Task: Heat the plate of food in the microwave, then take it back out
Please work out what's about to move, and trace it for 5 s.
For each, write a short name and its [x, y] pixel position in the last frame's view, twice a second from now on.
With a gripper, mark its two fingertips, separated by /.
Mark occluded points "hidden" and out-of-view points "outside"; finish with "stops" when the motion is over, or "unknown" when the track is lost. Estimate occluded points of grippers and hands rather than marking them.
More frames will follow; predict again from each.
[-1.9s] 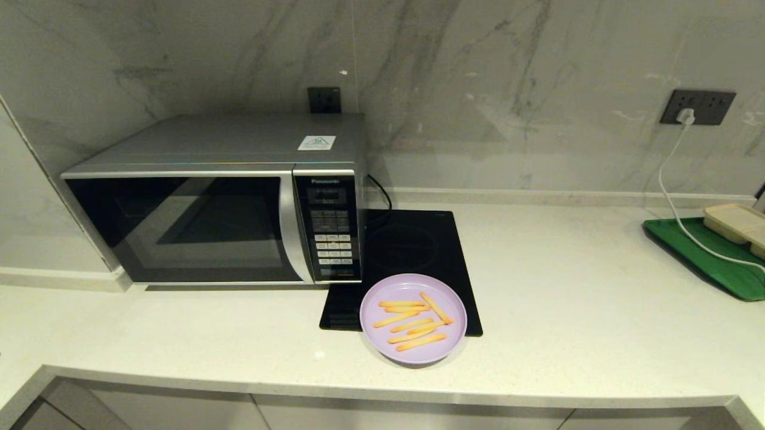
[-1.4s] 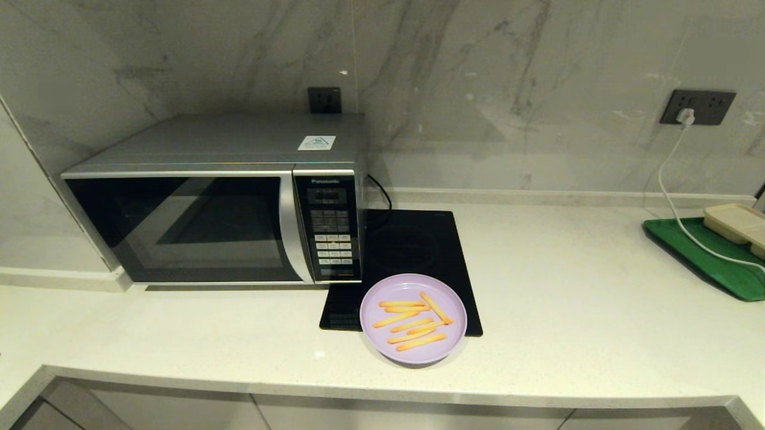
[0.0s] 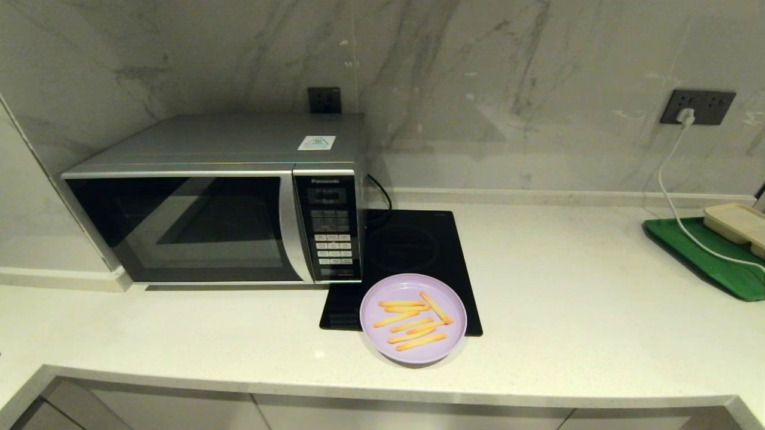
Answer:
robot's left gripper: outside [176, 319]/[184, 353] [210, 206]/[243, 223] [254, 255]/[266, 274] [278, 262]/[289, 277] [282, 257]/[294, 271] [285, 254]/[301, 272] [297, 254]/[314, 273] [303, 255]/[318, 273] [303, 271]/[313, 281] [284, 280]/[292, 286]

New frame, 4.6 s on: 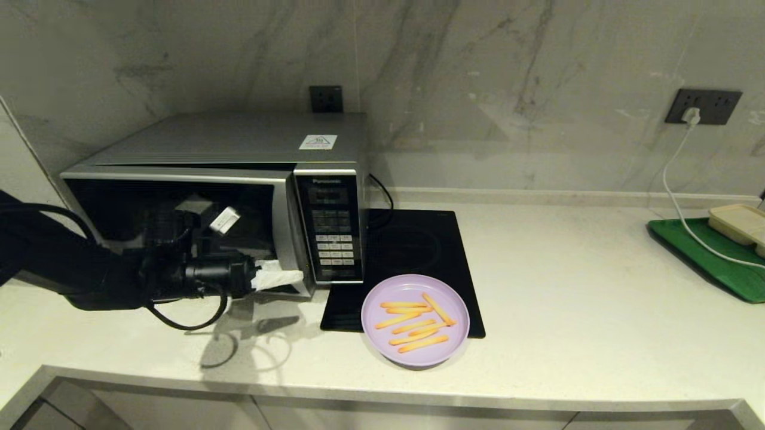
microwave door: [194, 232] [191, 235] [189, 239] [184, 245] [178, 253] [165, 265] [142, 283] [100, 298] [68, 303] [57, 303] [51, 301]
robot's left gripper: [300, 275]/[308, 284] [279, 281]/[288, 287] [235, 274]/[244, 283] [218, 236]/[219, 237] [206, 114]/[207, 114] [199, 143]/[201, 144] [159, 168]/[161, 168] [130, 214]/[132, 215] [89, 216]/[91, 217] [51, 247]/[53, 247] [190, 260]/[192, 260]

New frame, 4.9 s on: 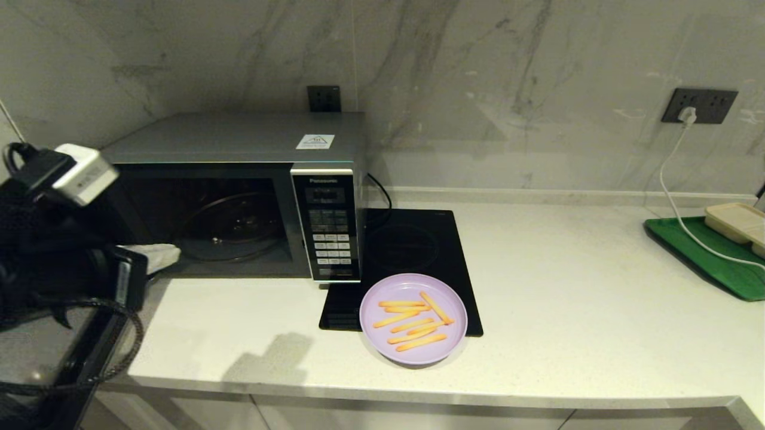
robot's left gripper: [170, 255]/[172, 256] [273, 290]/[275, 290] [270, 297]/[271, 297] [148, 262]/[150, 262] [18, 247]/[21, 247] outside outside outside [46, 238]/[49, 238] [270, 278]/[272, 278] [335, 326]/[361, 324]

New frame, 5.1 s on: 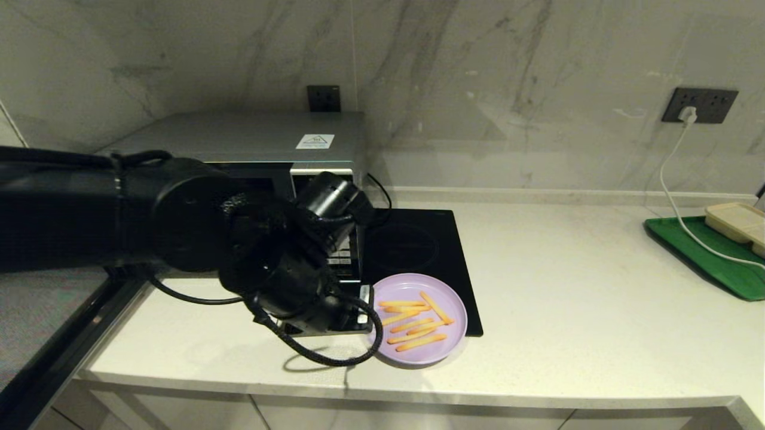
robot's left gripper: [334, 331]/[366, 330] [332, 319]/[383, 314] [327, 311]/[382, 305] [323, 318]/[379, 315] [320, 326]/[377, 325] [324, 326]/[380, 326] [323, 326]/[378, 327] [323, 327]/[377, 328] [343, 329]/[360, 329] [350, 330]/[354, 330] [351, 325]/[355, 325]

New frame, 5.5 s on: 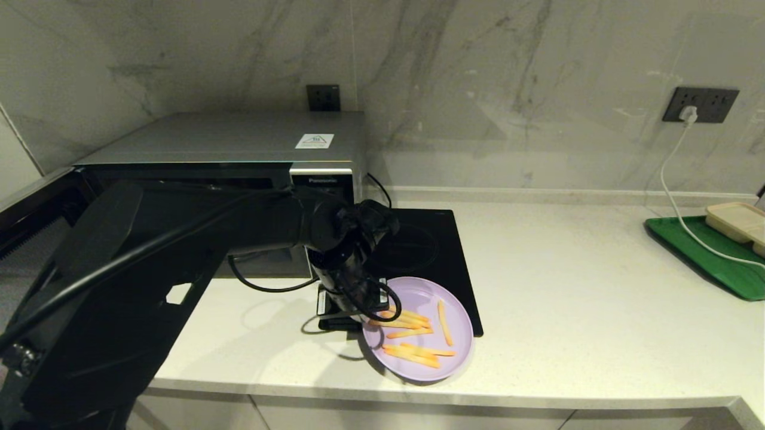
purple plate of fries: [417, 328] [415, 328] [412, 328] [407, 325] [392, 319] [361, 317] [318, 313] [279, 308] [245, 302] [225, 288] [223, 270]
robot's left gripper: [360, 320]/[362, 320] [364, 324]/[367, 324] [358, 326]/[360, 325] [351, 322]/[354, 321] [333, 319]/[335, 318] [299, 323]/[301, 322] [253, 329]/[256, 328] [206, 331]/[209, 329] [179, 327]/[181, 325] [159, 316]/[161, 315] [166, 292]/[168, 290]

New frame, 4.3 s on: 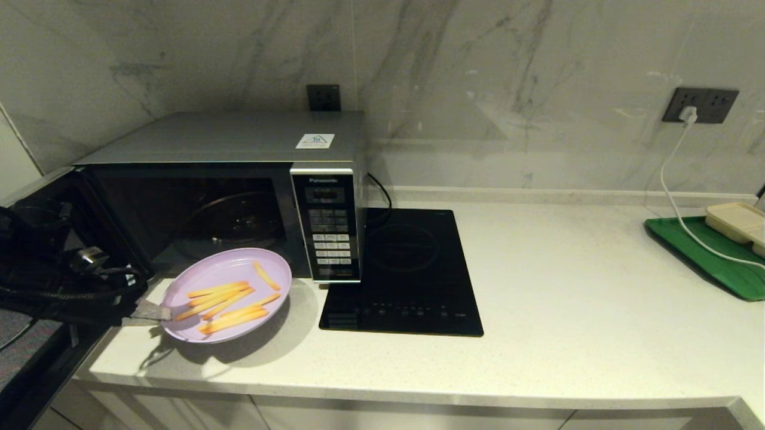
purple plate of fries: [226, 295] [223, 275] [224, 263] [226, 252] [226, 239] [223, 232] [222, 231] [228, 225] stops
robot's left gripper: [162, 322]/[164, 320] [163, 301]/[165, 299] [173, 290]/[175, 288] [177, 281]/[179, 279] [187, 269]/[188, 267] [184, 263]/[185, 261] [187, 258]/[187, 256] [195, 254]/[196, 252] [198, 252]/[199, 250] stops

